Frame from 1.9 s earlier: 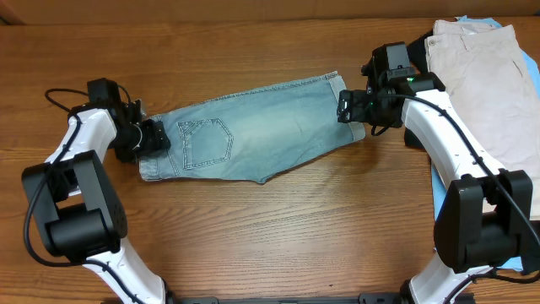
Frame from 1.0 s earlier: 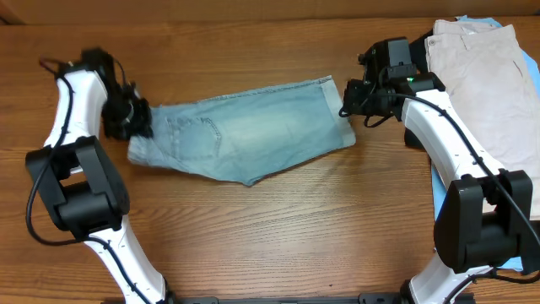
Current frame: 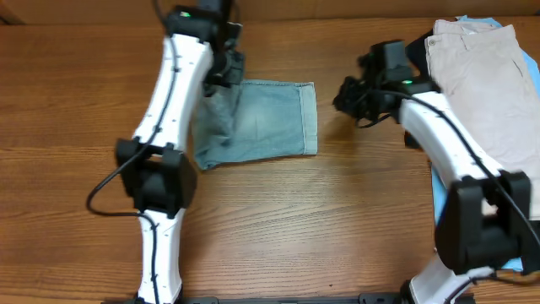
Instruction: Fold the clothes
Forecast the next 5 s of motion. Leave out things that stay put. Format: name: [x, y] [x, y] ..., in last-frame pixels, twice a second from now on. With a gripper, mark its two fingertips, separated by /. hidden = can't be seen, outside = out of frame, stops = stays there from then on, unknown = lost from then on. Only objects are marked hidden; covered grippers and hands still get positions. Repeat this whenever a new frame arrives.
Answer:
light blue denim shorts: [252, 118] [264, 116] [269, 115] [269, 115] [259, 109] [194, 100] [113, 90] [95, 85] stops
robot's left gripper: [229, 80]/[233, 81] [276, 85]/[311, 98] [280, 96]/[309, 118] [269, 120]/[286, 151] [266, 127]/[273, 140] [204, 105]/[214, 106] [124, 88]/[132, 84] [107, 82]/[140, 68] [66, 33]/[110, 19] [74, 30]/[122, 21] [74, 31]/[122, 22]
robot's right gripper: [337, 101]/[337, 101] [364, 83]/[364, 83] [372, 88]/[372, 88] [375, 95]/[375, 95] [376, 95]/[376, 95] [376, 95]/[376, 95] [376, 95]/[376, 95] [375, 92]/[377, 94] [368, 82]/[395, 95] [428, 67]/[481, 87] [443, 97]/[498, 116]

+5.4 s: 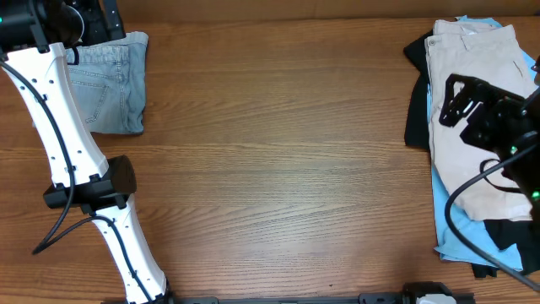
robot's left gripper: [75, 31]/[123, 22] [75, 31]/[123, 22] [75, 31]/[123, 22] [75, 31]/[123, 22] [75, 31]/[123, 22] [75, 31]/[123, 22] [131, 84]/[180, 82] [141, 88]/[191, 96] [148, 145]/[196, 152] [140, 169]/[188, 172] [144, 176]/[190, 180]
robot's right gripper: [451, 79]/[506, 99] [420, 134]/[465, 145] [403, 167]/[442, 175] [399, 167]/[438, 173] stops

